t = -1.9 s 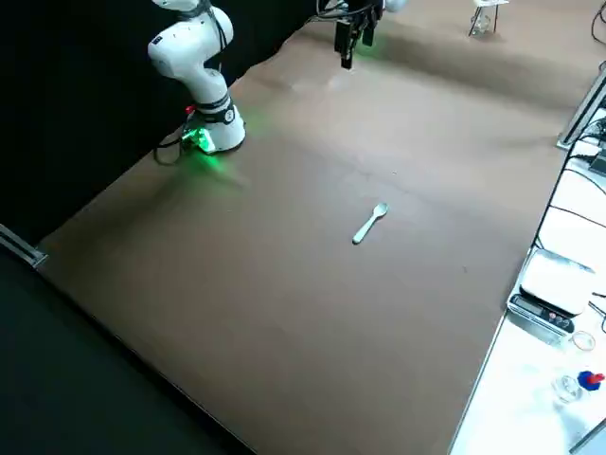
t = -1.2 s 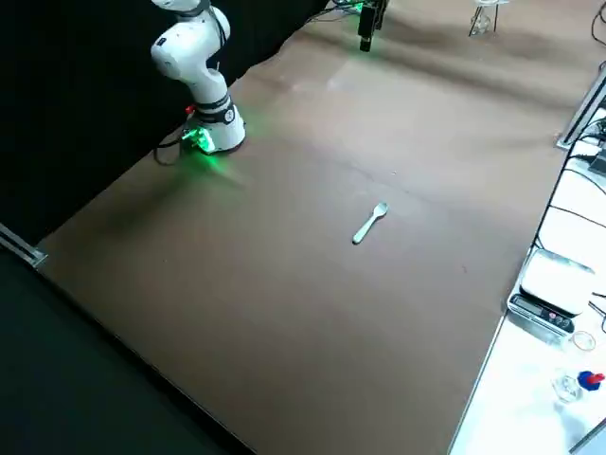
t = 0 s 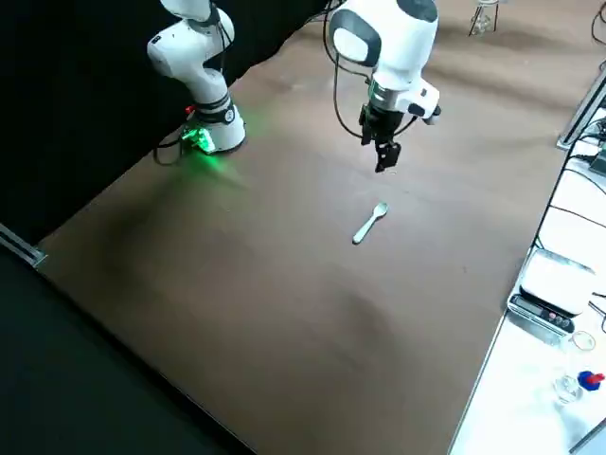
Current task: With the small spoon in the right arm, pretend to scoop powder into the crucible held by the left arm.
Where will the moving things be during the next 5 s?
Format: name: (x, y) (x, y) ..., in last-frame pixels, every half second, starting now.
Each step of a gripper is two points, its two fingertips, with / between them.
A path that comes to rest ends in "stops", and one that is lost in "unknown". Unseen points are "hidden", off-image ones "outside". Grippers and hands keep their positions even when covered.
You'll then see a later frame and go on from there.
small pale spoon: (371, 223) (371, 223) (371, 223) (371, 223) (371, 223) (371, 223) (370, 223) (369, 221) (367, 216) (369, 202) (389, 154)
left gripper: (380, 172)/(365, 145) (380, 194)/(361, 172) (381, 216)/(357, 199) (375, 229)/(353, 215) (368, 240)/(349, 229) (368, 239)/(353, 231) (367, 239)/(357, 233) (366, 237)/(358, 233) (363, 232)/(356, 228) (364, 218)/(358, 214) (380, 166)/(376, 161)

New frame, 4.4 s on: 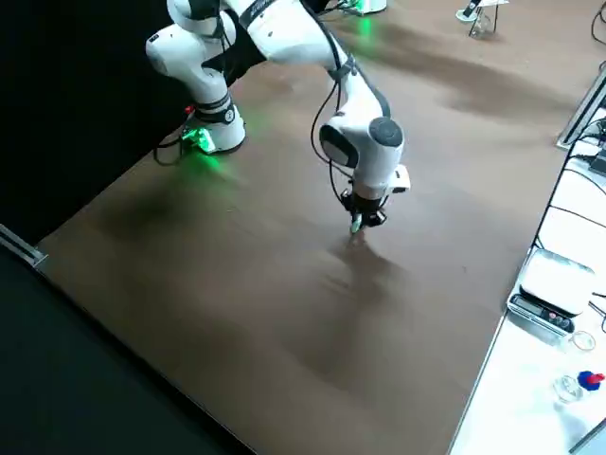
small pale spoon: (365, 211) (385, 164) (405, 116) (419, 86) (423, 91) (428, 96) (438, 86) (451, 68) (454, 36) (450, 19) (446, 14)
small white crucible: (466, 15) (472, 16) (479, 16) (483, 16) (482, 16) (481, 16) hidden hidden (457, 37) stops
left gripper: (361, 228)/(354, 225) (377, 177)/(372, 172) (393, 125)/(390, 119) (405, 91)/(404, 85) (409, 95)/(409, 89) (413, 99)/(414, 93) (423, 89)/(424, 83) (434, 72)/(436, 65) (435, 39)/(437, 33) (431, 22)/(433, 15) (431, 19)/(431, 12)
right gripper: (465, 14)/(469, 17) (471, 14)/(475, 17) (478, 14)/(482, 17) (482, 14)/(485, 17) (481, 15)/(484, 18) (479, 15)/(483, 18) (474, 20)/(478, 22) (467, 26)/(471, 29) (459, 34)/(462, 37) stops

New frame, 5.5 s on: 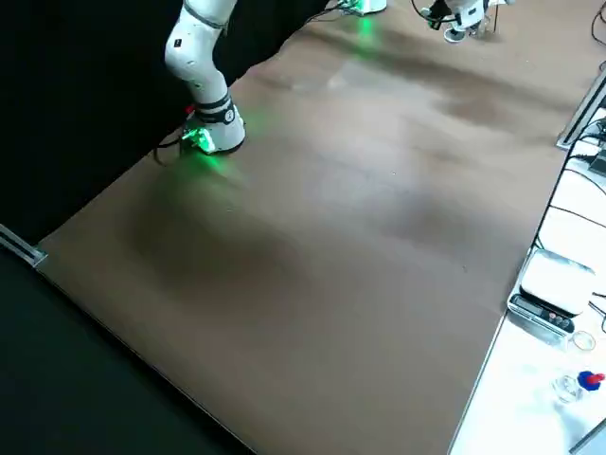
small pale spoon: (444, 16) (441, 14) hidden hidden hidden hidden hidden (383, 192) (373, 220) (370, 224) (369, 225)
small white crucible: (454, 35) (457, 35) hidden hidden hidden hidden hidden (487, 1) (487, 1) hidden hidden
left gripper: (432, 21)/(430, 14) (429, 21)/(428, 14) (430, 18)/(428, 12) (433, 17)/(431, 12) (440, 29)/(438, 23) (420, 87)/(417, 82) (396, 153)/(391, 148) (375, 211)/(369, 207) (365, 240)/(359, 235) (361, 243)/(355, 237) (369, 229)/(357, 215)
right gripper: (454, 33)/(457, 36) (455, 33)/(459, 36) (457, 31)/(461, 34) (460, 27)/(464, 29) (468, 17)/(471, 20) outside outside outside outside outside outside

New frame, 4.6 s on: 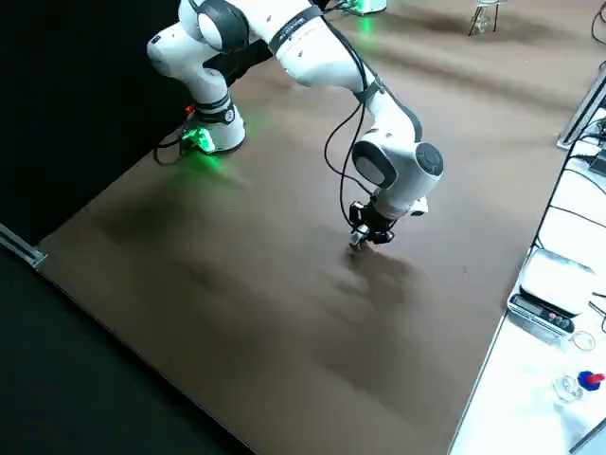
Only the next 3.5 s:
left gripper: (361, 244)/(354, 238) (371, 225)/(358, 209) (382, 207)/(362, 181) (384, 153)/(374, 121) (382, 120)/(381, 88) (378, 98)/(386, 69) (374, 75)/(390, 50) (370, 72)/(387, 47)

